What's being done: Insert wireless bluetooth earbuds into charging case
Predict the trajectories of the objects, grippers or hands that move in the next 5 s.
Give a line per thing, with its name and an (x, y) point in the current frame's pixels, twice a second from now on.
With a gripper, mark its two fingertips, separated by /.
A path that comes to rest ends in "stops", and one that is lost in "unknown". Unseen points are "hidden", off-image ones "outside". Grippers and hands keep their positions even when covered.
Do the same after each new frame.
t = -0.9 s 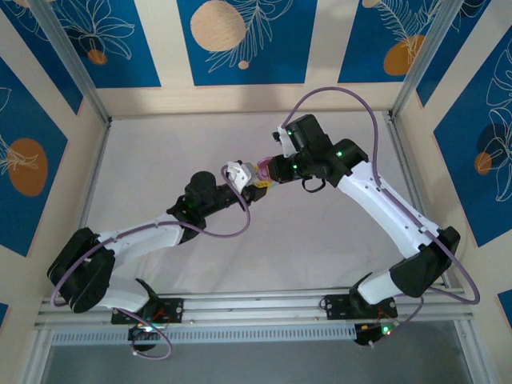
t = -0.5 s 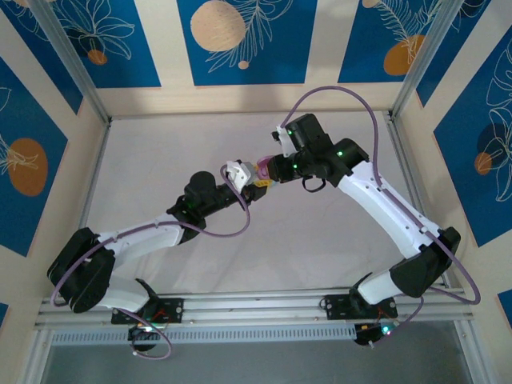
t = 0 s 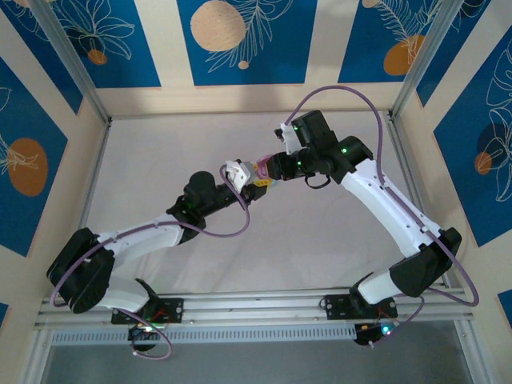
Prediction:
pink charging case: (266, 169) (267, 167) (271, 167) (272, 168) (271, 167) (272, 177) (273, 190) (273, 204) (272, 207) stops
robot's left gripper: (265, 170)/(270, 178) (265, 168)/(271, 176) (268, 168)/(274, 177) (269, 167)/(274, 175) (271, 163)/(276, 172) (273, 163)/(278, 173) (264, 157)/(279, 181) (234, 152)/(259, 171) (207, 158)/(236, 169) (185, 162)/(216, 167) (140, 172)/(170, 170)
robot's right gripper: (276, 163)/(285, 161) (283, 155)/(295, 155) (289, 138)/(300, 143) (274, 152)/(285, 156) (273, 160)/(279, 167) (276, 159)/(277, 162) (292, 162)/(294, 166) (280, 197)/(284, 201) (272, 202)/(278, 205) (288, 189)/(302, 194) (345, 180)/(362, 184)

